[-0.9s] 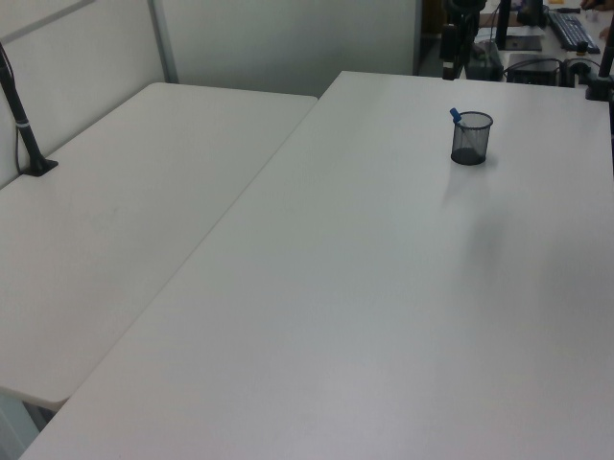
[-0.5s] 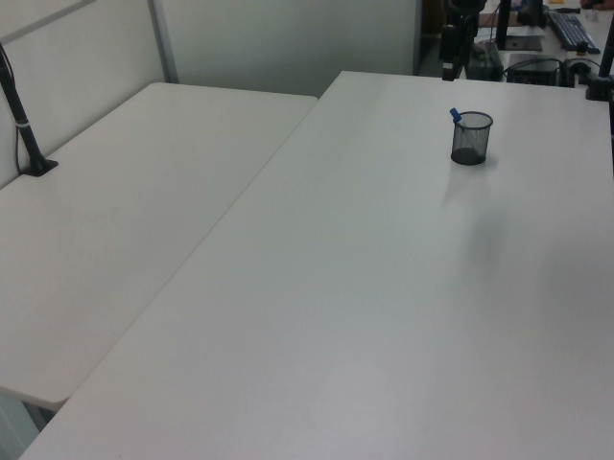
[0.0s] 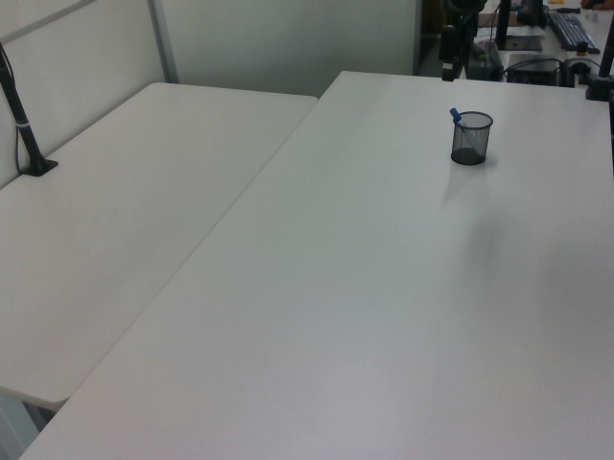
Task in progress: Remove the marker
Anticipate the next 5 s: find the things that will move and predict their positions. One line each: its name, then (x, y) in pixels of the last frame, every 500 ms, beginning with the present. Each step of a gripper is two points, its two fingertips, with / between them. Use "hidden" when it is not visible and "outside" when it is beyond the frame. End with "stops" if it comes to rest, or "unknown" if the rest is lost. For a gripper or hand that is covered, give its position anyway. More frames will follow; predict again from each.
blue and white marker: (466, 133) (466, 133) (466, 133) (466, 133) (466, 133) (466, 133) (466, 133) (466, 133) (466, 131) (472, 103) (483, 84)
gripper: (463, 65)/(449, 82) (463, 66)/(449, 83) (463, 66)/(448, 83) (462, 65)/(450, 83) (475, 50)/(472, 72) (480, 68)/(475, 89) (467, 100)/(461, 115) (455, 111)/(450, 123) (452, 114)/(451, 118) (453, 87)/(451, 90) (468, 54)/(466, 58)

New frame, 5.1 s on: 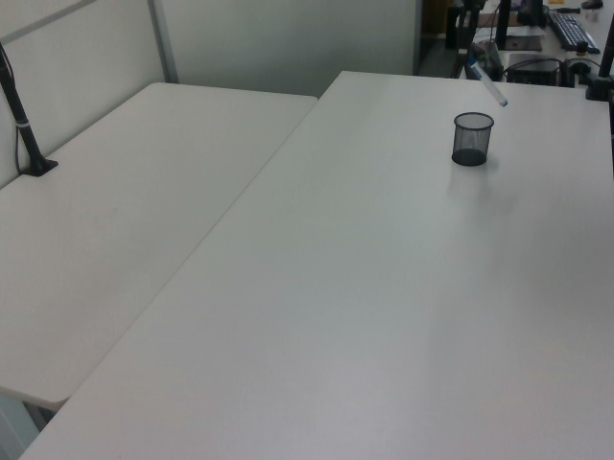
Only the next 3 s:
blue and white marker: (486, 80) (462, 145) (441, 200) (434, 208) stops
gripper: (464, 62)/(463, 65) (439, 137)/(437, 140) (414, 189)/(412, 193) (403, 203)/(401, 207) (404, 181)/(393, 198) (433, 99)/(419, 118) (486, 43)/(469, 61)

